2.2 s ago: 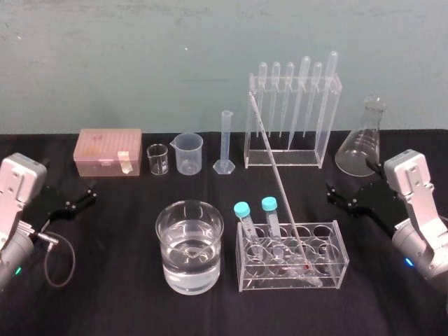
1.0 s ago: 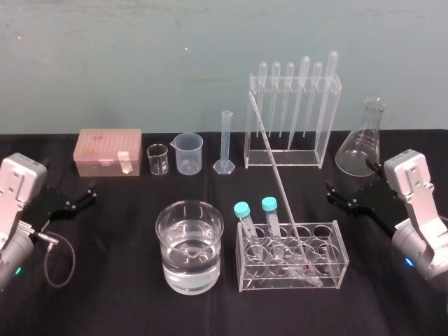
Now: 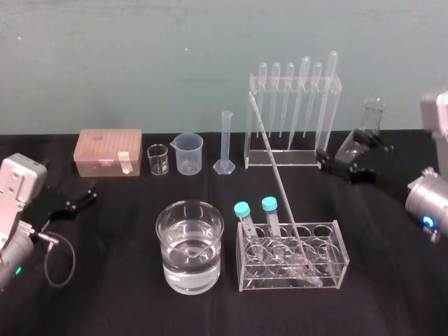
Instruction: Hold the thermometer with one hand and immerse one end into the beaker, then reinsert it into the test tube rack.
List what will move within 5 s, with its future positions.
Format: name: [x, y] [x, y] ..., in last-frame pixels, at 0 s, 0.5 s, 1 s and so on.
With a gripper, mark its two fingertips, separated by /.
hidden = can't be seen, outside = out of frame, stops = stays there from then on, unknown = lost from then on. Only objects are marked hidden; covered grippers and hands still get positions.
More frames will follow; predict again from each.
red-tipped glass thermometer: [280, 183] [280, 183] [280, 183] [280, 183] [280, 183] [280, 183] [282, 177] [296, 163] [311, 129] [288, 85] [239, 76]
robot's right gripper: [310, 149]/[345, 132] [263, 142]/[290, 125] [233, 151]/[260, 131] [233, 150]/[259, 130] [238, 145]/[253, 134] [247, 141]/[250, 139] [252, 133]/[254, 132] [277, 119]/[279, 117] [299, 92]/[302, 90] [295, 1]/outside outside

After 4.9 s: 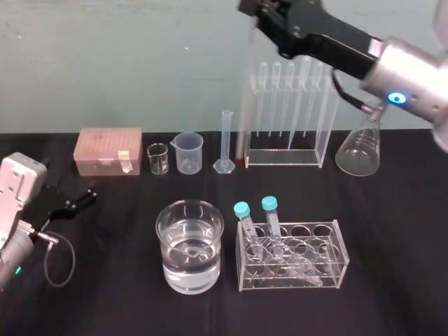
red-tipped glass thermometer: [249, 68] [197, 107] [159, 144] [171, 169] [176, 184] [178, 187] stops
robot's right gripper: outside [150, 42]/[151, 39] [132, 108]/[133, 105] [145, 132]/[146, 130] [148, 146]/[149, 143] [151, 148]/[152, 145] stops

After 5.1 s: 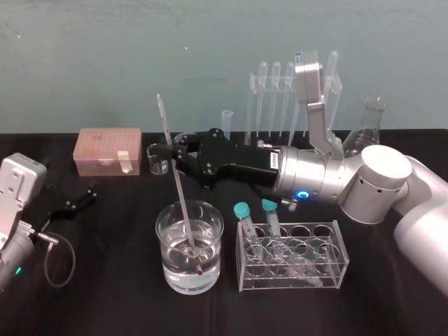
red-tipped glass thermometer: [180, 186] [181, 188] [179, 189] [179, 190] [178, 189] [178, 187] [180, 165] [216, 82] [281, 81] [307, 128] [303, 148]
robot's right gripper: [151, 148]/[152, 146] [152, 150]/[153, 147] [151, 151]/[152, 148] [152, 151]/[153, 148] [151, 153]/[152, 150] [152, 153]/[153, 150] [152, 136]/[153, 133] outside [270, 45]/[272, 43] [295, 90]/[297, 88] [285, 107]/[287, 105]

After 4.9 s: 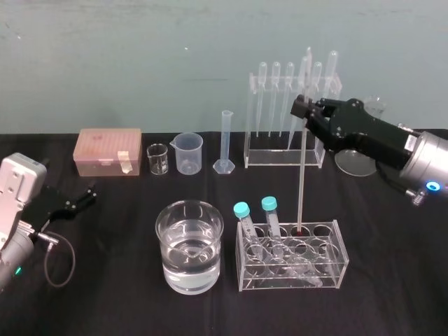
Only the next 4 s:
red-tipped glass thermometer: [304, 144] [300, 161] [295, 178] [295, 180] [279, 183] stops
robot's right gripper: [287, 103]/[289, 101] [282, 123]/[283, 121] [275, 136]/[277, 134] [273, 137]/[275, 135] [269, 139]/[275, 132] [263, 143]/[279, 126] [314, 134]/[349, 123] [321, 149]/[357, 138] [321, 147]/[357, 136]

